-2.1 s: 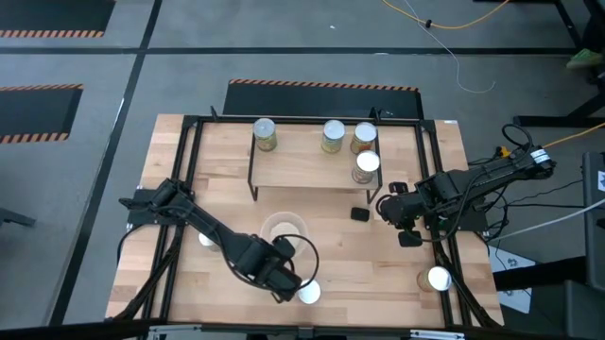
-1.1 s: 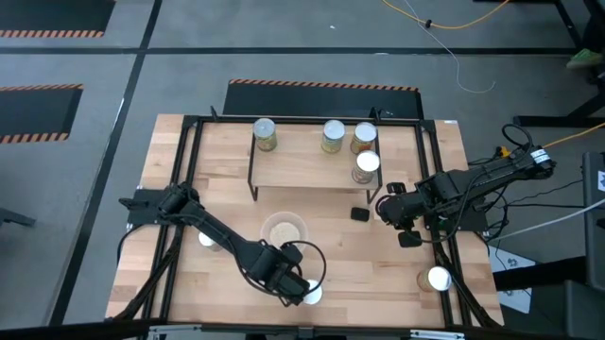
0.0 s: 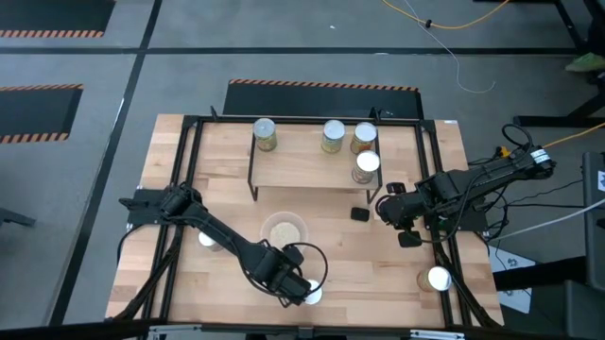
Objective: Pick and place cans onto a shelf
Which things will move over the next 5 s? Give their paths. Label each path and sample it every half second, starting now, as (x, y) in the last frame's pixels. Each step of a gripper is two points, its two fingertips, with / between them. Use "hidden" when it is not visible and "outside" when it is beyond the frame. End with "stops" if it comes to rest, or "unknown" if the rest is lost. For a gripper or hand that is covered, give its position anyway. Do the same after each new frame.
light blue labelled can: hidden hidden hidden (285, 244) (287, 189) (273, 168) (270, 166) stops
robot's left gripper: (279, 272)/(282, 277) (281, 272)/(281, 272) (278, 265)/(278, 265) (278, 231)/(278, 231) (277, 174)/(277, 174) (265, 150)/(265, 150) (265, 150)/(265, 150) (265, 151)/(265, 152) (265, 147)/(266, 150) (266, 148)/(267, 152) (258, 168)/(259, 172)

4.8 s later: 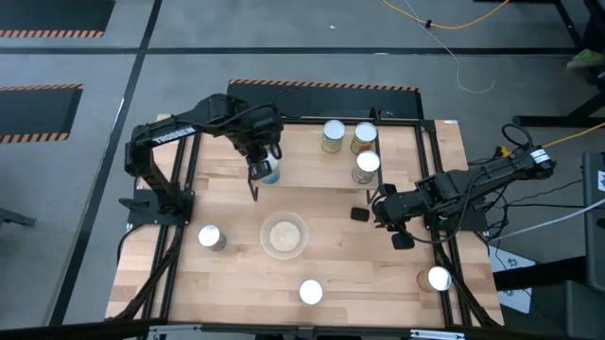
teal and green labelled can: (212, 238) (212, 238) hidden hidden hidden hidden hidden hidden hidden (298, 257) (319, 217)
robot's left gripper: (263, 155)/(264, 159) (252, 199)/(253, 202) (225, 236)/(227, 239) (201, 239)/(204, 242) (206, 244)/(210, 250) (215, 239)/(218, 245) (214, 240)/(217, 246) (215, 243)/(215, 243) (227, 256)/(227, 256) (267, 265)/(267, 265) (308, 221)/(308, 221)

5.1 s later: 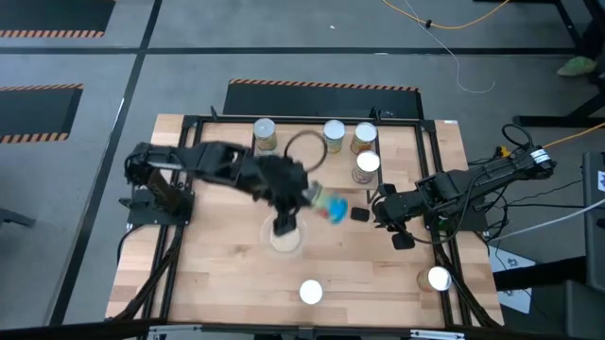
teal and green labelled can: (326, 203) (320, 138) (306, 135) (302, 137) (299, 139) stops
robot's left gripper: (311, 205)/(311, 205) (307, 141)/(307, 141) (296, 133)/(296, 133) (293, 139)/(293, 139) (292, 139)/(292, 139) (292, 139)/(292, 140) (295, 138)/(295, 139) (297, 138)/(297, 139) (297, 138)/(297, 139) (300, 137)/(302, 142) (313, 164)/(314, 169)

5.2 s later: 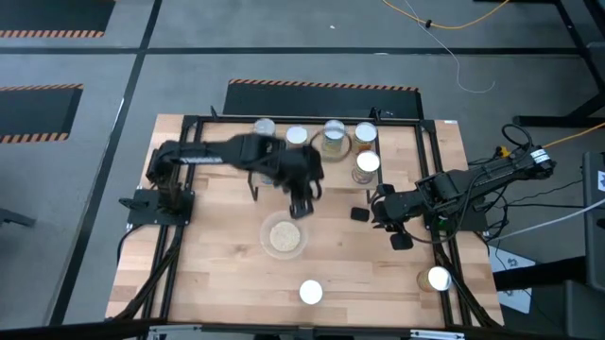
orange labelled can: (310, 291) (310, 291) (310, 291) (310, 291) (310, 291) (310, 291) (312, 265) (314, 240) (313, 217) (307, 197) (301, 176)
robot's left gripper: (313, 191)/(314, 196) (301, 255)/(303, 260) (302, 289)/(305, 294) (303, 285)/(306, 289) (303, 285)/(306, 289) (304, 286)/(305, 287) (307, 283)/(307, 283) (310, 254)/(310, 255) (307, 187)/(307, 187) (295, 159)/(295, 159) (292, 154)/(292, 154)

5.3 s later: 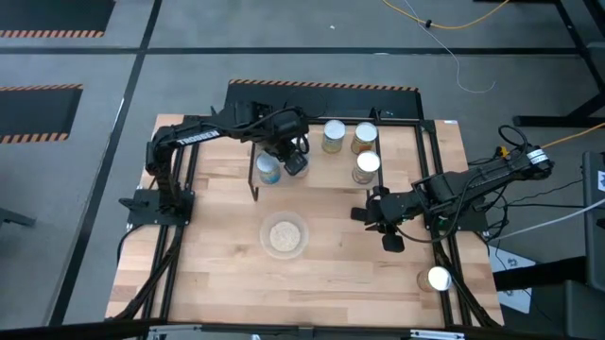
robot's left gripper: (292, 152)/(292, 152) (295, 153)/(295, 153) (294, 150)/(295, 151) (293, 149)/(295, 152) (287, 163)/(289, 166) (293, 248)/(293, 252) (304, 267)/(304, 271) stops
robot's right gripper: (366, 230)/(366, 225) (366, 230)/(365, 225) (366, 230)/(365, 226) (366, 230)/(365, 225) (371, 241)/(370, 236) (395, 274)/(395, 270) (427, 290)/(429, 287) (435, 281)/(438, 278) (429, 280)/(432, 277) stops

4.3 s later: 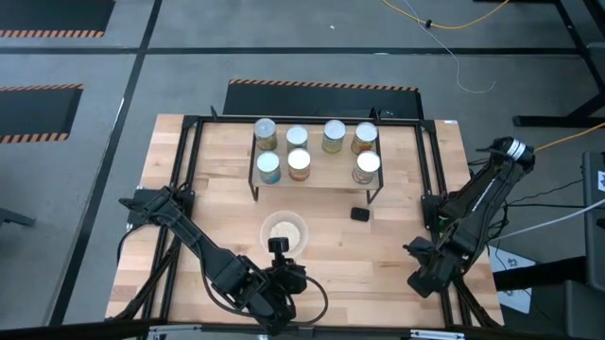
red and yellow labelled can: hidden hidden hidden (431, 278) (417, 286) (388, 277) (366, 247) (350, 207) (337, 173) (332, 171) (330, 170)
robot's left gripper: (306, 267)/(306, 271) (306, 267)/(306, 271) (306, 267)/(306, 271) (306, 267)/(306, 271) (301, 265)/(301, 269) (279, 249)/(279, 252) (297, 274)/(296, 277) (321, 266)/(319, 269) (327, 259)/(325, 262) stops
robot's right gripper: (428, 280)/(431, 277) (427, 281)/(430, 278) (427, 280)/(429, 278) (428, 280)/(428, 279) (425, 289)/(425, 289) (405, 288)/(405, 288) (374, 255)/(374, 255) (359, 197)/(359, 197) (354, 180)/(354, 180) (346, 173)/(346, 173) (343, 173)/(343, 173)

